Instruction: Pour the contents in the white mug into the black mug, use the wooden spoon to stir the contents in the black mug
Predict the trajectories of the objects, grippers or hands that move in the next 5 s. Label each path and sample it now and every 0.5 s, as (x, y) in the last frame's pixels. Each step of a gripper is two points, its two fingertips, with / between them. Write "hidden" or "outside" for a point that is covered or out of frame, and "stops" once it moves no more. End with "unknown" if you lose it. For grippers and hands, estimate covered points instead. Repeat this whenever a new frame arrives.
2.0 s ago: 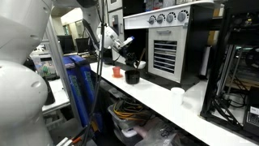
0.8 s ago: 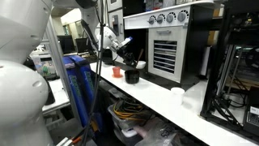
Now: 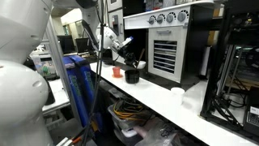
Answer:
wooden spoon: (138, 65) (140, 64) (140, 62) (140, 59) (140, 53) (140, 48) (136, 45) (134, 42) (136, 40) (140, 42) (144, 53)
gripper: (138, 65)/(137, 65) (140, 64)/(140, 65) (141, 63)/(140, 64) (141, 60)/(141, 60) (141, 54)/(141, 55) (141, 48)/(140, 49) (137, 46)/(136, 47) (133, 41)/(132, 42) (132, 38)/(131, 38) (143, 41)/(141, 42) (146, 54)/(144, 54)

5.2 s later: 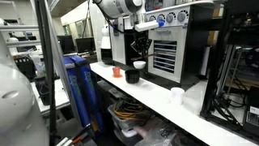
wooden spoon: (143, 57) (140, 64) (140, 67) (140, 67) (140, 67) (141, 68) (143, 70) (145, 73) (146, 77) (150, 82) (150, 86)
gripper: (145, 57)/(143, 58) (143, 64)/(141, 64) (142, 66)/(140, 67) (142, 66)/(140, 67) (142, 66)/(140, 67) (142, 66)/(140, 67) (142, 68)/(140, 68) (146, 73)/(145, 73) (148, 77)/(146, 78) (150, 81)/(148, 81) (152, 86)/(150, 87)

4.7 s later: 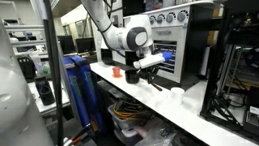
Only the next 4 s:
wooden spoon: (151, 83) (150, 88) (148, 92) (149, 95) (151, 98) stops
gripper: (151, 82)/(149, 83) (152, 88)/(150, 89) (149, 92)/(147, 92) (148, 93)/(146, 94) (152, 96)/(150, 97) (155, 96)/(149, 98) (154, 86)/(142, 89) (153, 58)/(139, 61) (143, 43)/(128, 45)

